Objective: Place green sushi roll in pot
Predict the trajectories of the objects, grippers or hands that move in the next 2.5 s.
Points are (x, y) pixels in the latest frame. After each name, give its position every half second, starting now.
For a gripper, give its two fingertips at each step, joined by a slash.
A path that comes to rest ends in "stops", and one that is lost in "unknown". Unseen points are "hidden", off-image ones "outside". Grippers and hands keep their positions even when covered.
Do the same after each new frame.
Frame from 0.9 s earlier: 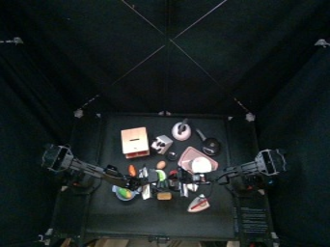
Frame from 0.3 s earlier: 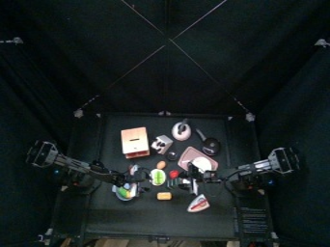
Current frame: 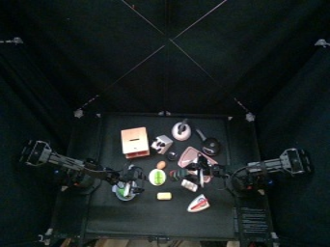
robot's right gripper: (182, 177)/(183, 168) (190, 169)/(193, 163) (197, 165)/(201, 160) stops

